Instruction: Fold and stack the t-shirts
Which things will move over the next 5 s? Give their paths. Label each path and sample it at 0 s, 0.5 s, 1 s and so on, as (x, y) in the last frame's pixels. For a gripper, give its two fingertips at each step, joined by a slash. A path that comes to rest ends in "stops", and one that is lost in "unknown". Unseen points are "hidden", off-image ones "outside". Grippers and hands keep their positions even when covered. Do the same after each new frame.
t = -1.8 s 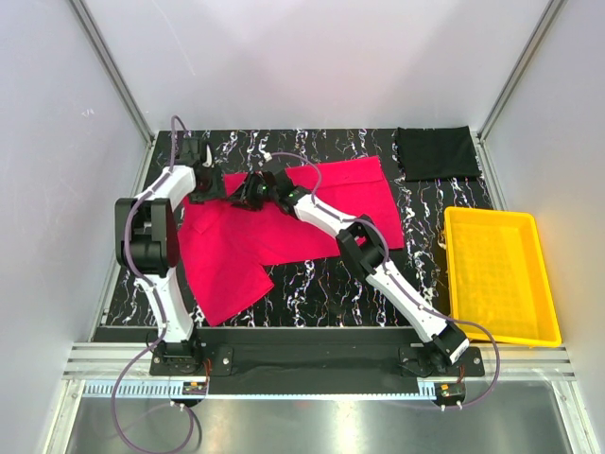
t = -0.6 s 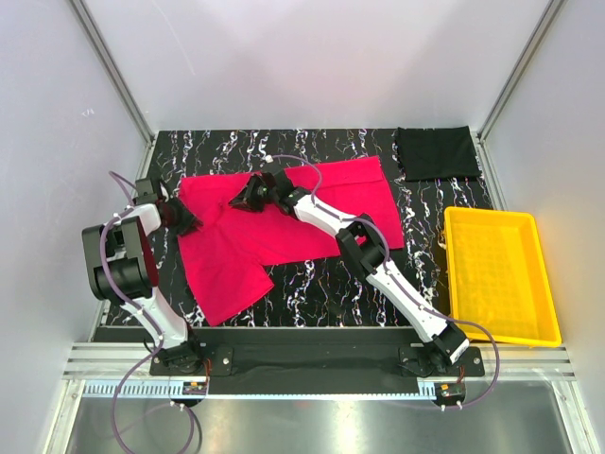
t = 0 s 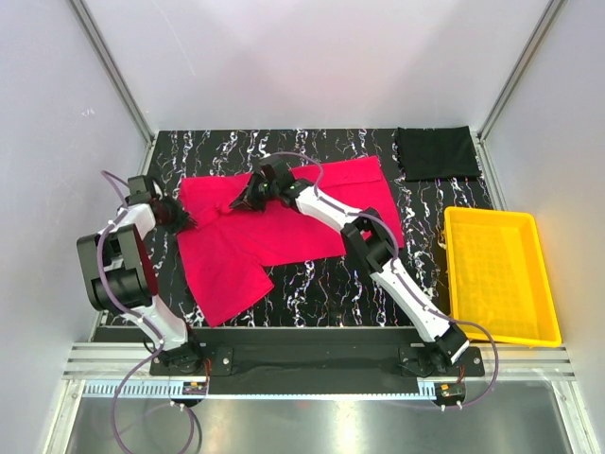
left gripper: (195, 227)/(197, 224) (192, 229)/(194, 226) (194, 234)/(196, 231) (194, 238)/(196, 235) (194, 241)/(196, 239) (181, 222)/(190, 211) (192, 208)/(200, 201) (196, 197)/(201, 193) (193, 185)/(196, 182) (189, 180)/(194, 172) (182, 218)/(195, 207)
right gripper: (229, 206)/(232, 208) (234, 212)/(237, 215) (235, 218)/(238, 221) (241, 222)/(244, 225) (248, 225)/(250, 229) (275, 221)/(284, 227) (310, 186)/(318, 189) (339, 170)/(344, 173) (358, 162)/(361, 165) (363, 156)/(368, 162) (357, 159)/(367, 167)

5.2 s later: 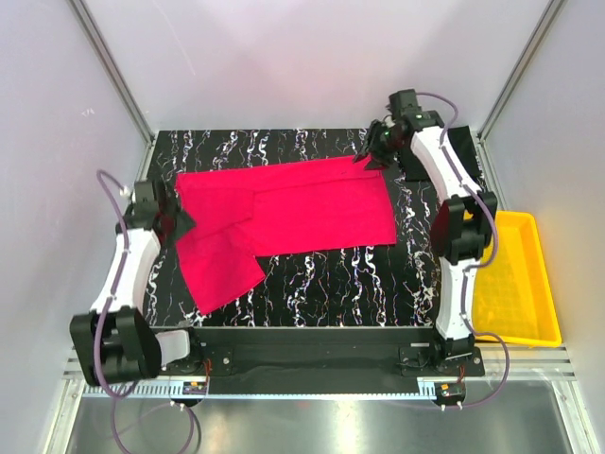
red t-shirt: (270, 219) (270, 219) (270, 219) (270, 219) (270, 219) (271, 219) (277, 222) (283, 205) (285, 198) stops
left gripper: (180, 236)/(196, 224) (185, 292)/(200, 272) (189, 297)/(198, 277) (193, 293)/(197, 274) (195, 290)/(198, 273) (193, 288)/(195, 274) (194, 275)/(196, 269) (192, 202)/(193, 199) (193, 179)/(195, 176) (184, 175)/(186, 172) (186, 176)/(189, 173)
right gripper: (354, 161)/(366, 169) (349, 220)/(363, 226) (367, 237)/(382, 244) (381, 237)/(392, 247) (387, 236)/(394, 246) (393, 239)/(395, 245) (395, 250)/(398, 253) (392, 210)/(395, 213) (389, 195)/(392, 198) (387, 189)/(390, 192) (387, 186)/(390, 189)

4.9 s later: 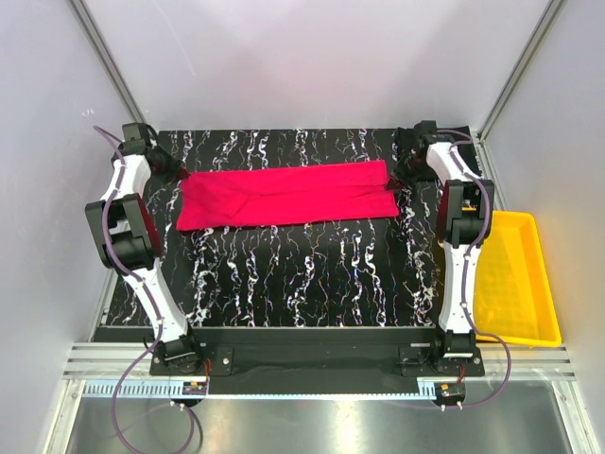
left gripper: (186, 176)/(188, 173) (186, 179)/(191, 174) (190, 191)/(199, 183) (202, 210)/(212, 203) (194, 230)/(204, 223) (199, 218)/(206, 213) (195, 221)/(201, 216) (202, 212)/(211, 207) (208, 209)/(216, 204) (212, 210)/(221, 205) (224, 211)/(233, 206)
right gripper: (386, 186)/(389, 189) (390, 185)/(395, 189) (396, 183)/(405, 189) (387, 205)/(397, 209) (389, 210)/(394, 214) (389, 209)/(393, 213) (390, 215)/(395, 219) (393, 212)/(399, 216) (393, 217)/(400, 221) (394, 226)/(400, 230) (394, 225)/(401, 229)

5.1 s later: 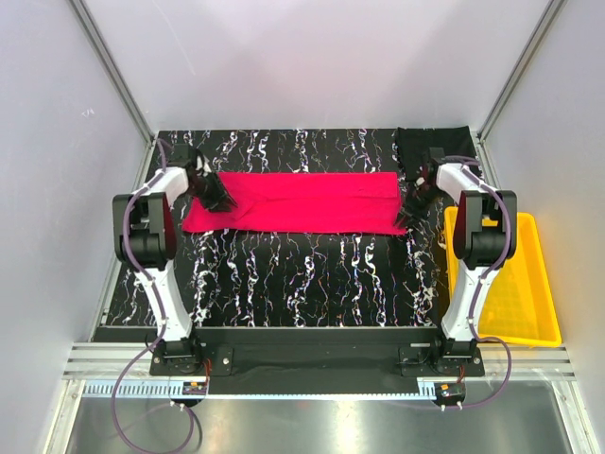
red t-shirt: (294, 202) (294, 202) (294, 202) (295, 203) (296, 204) (305, 211) (314, 221) (311, 230) (305, 228) stops
left gripper: (229, 211)/(237, 206) (233, 212)/(242, 206) (232, 211)/(242, 206) (227, 215)/(241, 207) (231, 212)/(243, 205) (248, 195)/(259, 189) (269, 176)/(279, 171) (284, 169)/(293, 162) (273, 187)/(285, 180) (263, 296)/(274, 288) (261, 307)/(272, 300)
right gripper: (394, 224)/(401, 228) (392, 213)/(401, 218) (382, 214)/(389, 219) (382, 217)/(394, 223) (380, 221)/(392, 228) (356, 254)/(368, 261) (321, 290)/(333, 297) (275, 297)/(286, 306) (275, 281)/(283, 295) (333, 298)/(350, 304) (341, 304)/(356, 310)

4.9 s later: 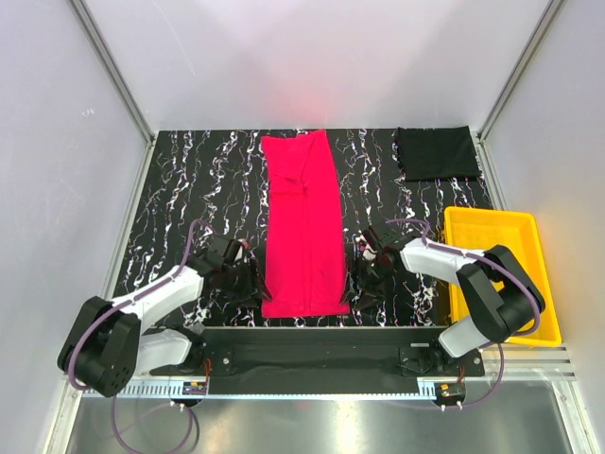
red t-shirt: (304, 227) (304, 228) (304, 227) (306, 231) (306, 228) (305, 212) (304, 200) (303, 196) (303, 196) (303, 196) (303, 207)
left gripper: (260, 306)/(272, 299) (264, 313)/(272, 309) (273, 312)/(277, 309) (275, 317)/(279, 315) (276, 304)/(280, 302) (277, 260)/(281, 257) (272, 217)/(275, 214) (273, 213)/(278, 209) (277, 221)/(282, 217) (281, 229)/(287, 226) (276, 259)/(280, 256)
right gripper: (340, 303)/(356, 309) (343, 310)/(351, 314) (340, 304)/(345, 306) (343, 310)/(347, 312) (345, 302)/(348, 304) (338, 258)/(342, 261) (335, 214)/(338, 217) (332, 208)/(336, 212) (331, 215)/(335, 219) (329, 222)/(334, 227) (337, 251)/(341, 254)

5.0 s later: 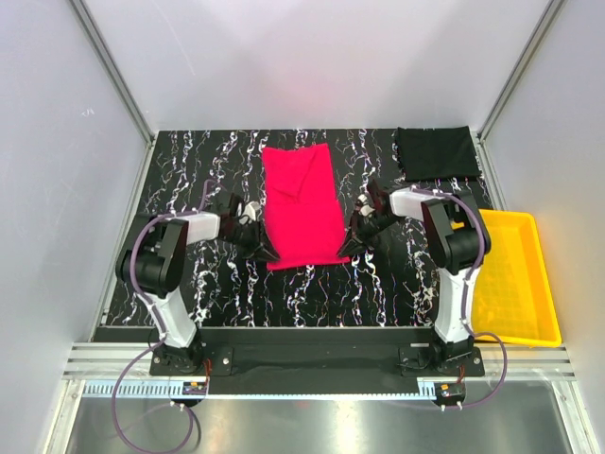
left gripper: (275, 261)/(280, 258) (273, 226)/(281, 221) (271, 216)/(276, 211) (271, 226)/(278, 221) (277, 261)/(283, 257) (268, 263)/(276, 256) (263, 276)/(273, 263) (265, 279)/(272, 264) (270, 275)/(274, 261) (271, 272)/(274, 261) (271, 271)/(275, 266)
right gripper: (337, 253)/(341, 256) (326, 219)/(336, 225) (329, 210)/(336, 216) (327, 223)/(335, 228) (310, 258)/(317, 262) (322, 260)/(334, 268) (341, 257)/(354, 272) (349, 255)/(358, 274) (345, 250)/(352, 269) (343, 251)/(349, 266) (342, 257)/(346, 264)

